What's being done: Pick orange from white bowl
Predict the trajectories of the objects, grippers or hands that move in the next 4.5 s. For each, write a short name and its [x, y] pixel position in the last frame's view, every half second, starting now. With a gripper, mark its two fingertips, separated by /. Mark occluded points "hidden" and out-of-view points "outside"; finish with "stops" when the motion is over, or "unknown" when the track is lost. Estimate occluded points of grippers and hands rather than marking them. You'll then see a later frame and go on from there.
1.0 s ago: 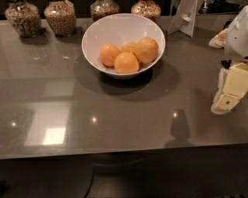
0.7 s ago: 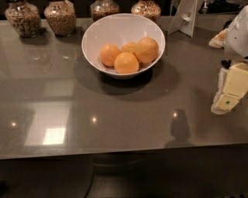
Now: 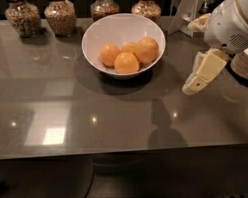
robot gripper: [186, 91]/[189, 27] [160, 73]/[169, 14] [152, 64]/[161, 9] [148, 62]/[158, 11] [144, 62]/[153, 20] [140, 62]/[149, 30] [138, 63]/[146, 36] [137, 63]/[145, 39] [138, 61]/[146, 39] [138, 61]/[146, 38]

